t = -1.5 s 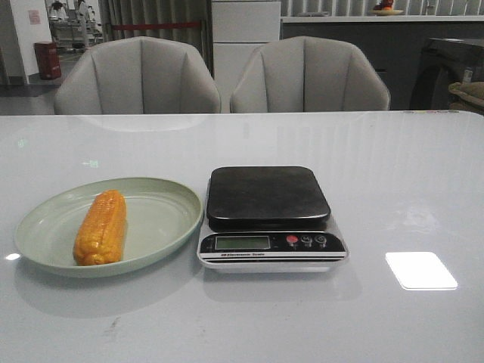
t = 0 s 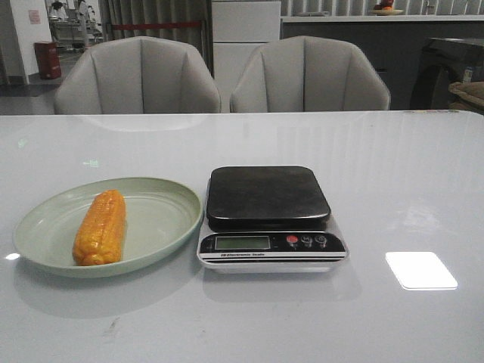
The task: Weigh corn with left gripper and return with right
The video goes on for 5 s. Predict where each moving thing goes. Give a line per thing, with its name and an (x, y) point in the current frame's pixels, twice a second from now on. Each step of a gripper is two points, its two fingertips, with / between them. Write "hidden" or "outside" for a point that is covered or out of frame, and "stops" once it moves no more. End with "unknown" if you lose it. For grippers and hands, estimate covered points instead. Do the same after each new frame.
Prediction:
orange corn cob: (101, 228) (101, 228) (101, 228) (101, 228) (124, 187) (216, 151) (250, 187) stops
robot's left gripper: outside outside outside (86, 198)/(141, 199) (120, 222)/(147, 221) (232, 158)/(257, 157) (248, 184)/(295, 182) (149, 47)/(193, 42) outside outside outside

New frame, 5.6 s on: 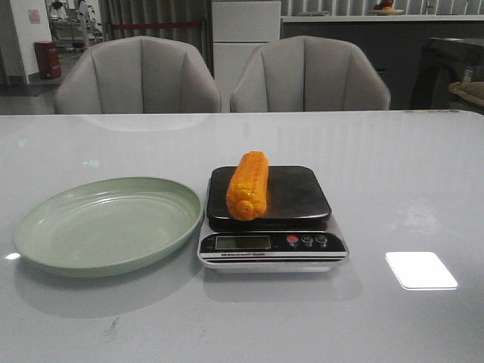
orange corn cob: (248, 186) (248, 186) (248, 186) (249, 186) (205, 178) (126, 192) (102, 228) stops
robot's right gripper: outside (464, 82)/outside (249, 94)/(312, 103) (223, 179)/(279, 186) (200, 192)/(240, 197) (97, 219)/(141, 228) (105, 169)/(163, 179) (209, 71)/(266, 75) (315, 16)/(381, 23) outside outside

